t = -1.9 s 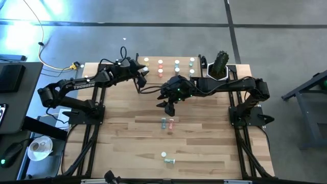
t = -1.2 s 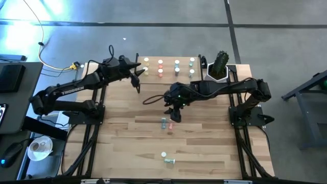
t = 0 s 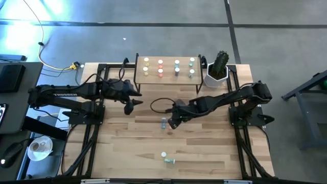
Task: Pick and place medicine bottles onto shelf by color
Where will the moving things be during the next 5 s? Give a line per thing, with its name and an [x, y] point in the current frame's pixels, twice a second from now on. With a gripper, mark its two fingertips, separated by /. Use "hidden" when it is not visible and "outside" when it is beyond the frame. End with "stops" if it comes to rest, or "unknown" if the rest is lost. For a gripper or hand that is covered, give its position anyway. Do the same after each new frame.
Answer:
robot's left gripper: [142, 96]/[143, 102] [141, 96]/[142, 102] [141, 95]/[142, 102] [141, 95]/[142, 102] [141, 95]/[142, 102] [140, 96]/[141, 103] [141, 102]/[141, 108] [147, 103]/[146, 110] [151, 106]/[150, 112] stops
robot's right gripper: [172, 121]/[177, 117] [168, 124]/[174, 122] [169, 126]/[175, 125] [170, 127]/[175, 125] [172, 126]/[176, 125] [170, 123]/[172, 121] [159, 117]/[161, 115] [155, 114]/[156, 111] stops

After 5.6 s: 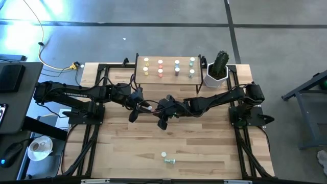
pink bottle with white cap: [152, 109] [153, 107] [150, 84] [153, 70] [157, 73] [161, 76] [161, 78] [161, 78] [160, 78] hidden hidden
robot's left gripper: [151, 107]/[151, 111] [151, 104]/[151, 107] [148, 83]/[149, 86] [152, 67]/[153, 71] [158, 75]/[158, 79] [159, 76]/[159, 80] stops
robot's right gripper: [153, 114]/[155, 111] [157, 110]/[159, 103] [165, 95]/[168, 90] [168, 95]/[171, 89] [175, 84]/[180, 79] stops

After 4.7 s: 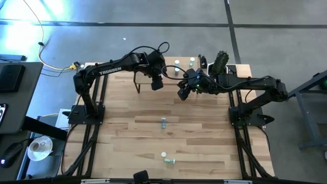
robot's left gripper: [160, 75]/[161, 79] [160, 74]/[161, 79] [160, 70]/[161, 75] [158, 82]/[159, 87] [155, 102]/[155, 107] [152, 117]/[151, 121] [151, 119]/[150, 124] stops
robot's right gripper: [177, 84]/[182, 79] [178, 85]/[182, 80] [179, 87]/[183, 82] [179, 104]/[182, 98] [177, 122]/[179, 116] [175, 141]/[175, 133] [169, 154]/[168, 147] [167, 157]/[165, 150] [165, 157]/[164, 150] stops

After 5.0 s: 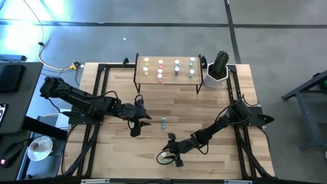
yellow bottle with white cap: [164, 155] [163, 154] [158, 146] [152, 138] [146, 131] [140, 123] [140, 123] [140, 123] [140, 123] [140, 123] [142, 120]
robot's left gripper: [151, 119]/[151, 124] [150, 119]/[150, 124] [143, 122]/[142, 126] [139, 120]/[137, 125] [138, 120]/[137, 125] [140, 120]/[138, 127] [142, 119]/[141, 126] [142, 120]/[141, 127] [142, 122]/[141, 125] [142, 122]/[141, 125] [143, 118]/[142, 122]
robot's right gripper: [164, 158]/[162, 151] [163, 156]/[162, 152] [157, 149]/[157, 146] [145, 136]/[145, 133] [143, 128]/[143, 125] [142, 125]/[142, 123] [141, 125]/[141, 122] [141, 125]/[141, 123] [141, 125]/[141, 122] [141, 126]/[141, 122] [143, 123]/[144, 117]

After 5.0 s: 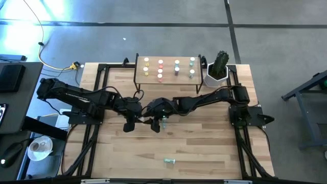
yellow bottle with white cap: [142, 120] [144, 102] [142, 80] [144, 76] stops
robot's left gripper: [143, 118]/[142, 122] [145, 101]/[145, 105] [142, 76]/[144, 79] [144, 74]/[145, 78] [146, 76]/[147, 80] [144, 74]/[146, 78] [146, 74]/[147, 77] [145, 73]/[147, 78] [145, 72]/[147, 77] [142, 71]/[145, 77] [145, 90]/[148, 95]
robot's right gripper: [143, 123]/[144, 117] [152, 112]/[153, 106] [158, 98]/[160, 92] [159, 97]/[161, 91] [160, 97]/[162, 91] [160, 97]/[162, 91] [160, 97]/[162, 91] [160, 97]/[162, 91] [160, 97]/[162, 91] [160, 97]/[162, 91] [167, 87]/[170, 81]

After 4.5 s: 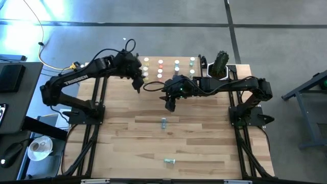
robot's left gripper: [142, 71]/[145, 77] [145, 90]/[148, 95] [150, 100]/[154, 105] [158, 106]/[162, 111] [162, 106]/[166, 112] [161, 117]/[166, 123] [161, 121]/[165, 126] [161, 122]/[166, 126] [159, 122]/[163, 127] [159, 124]/[160, 126] [151, 117]/[151, 119]
robot's right gripper: [160, 97]/[162, 91] [167, 87]/[170, 81] [174, 87]/[177, 81] [178, 81]/[182, 76] [181, 81]/[184, 76] [181, 82]/[184, 77] [182, 82]/[185, 77] stops

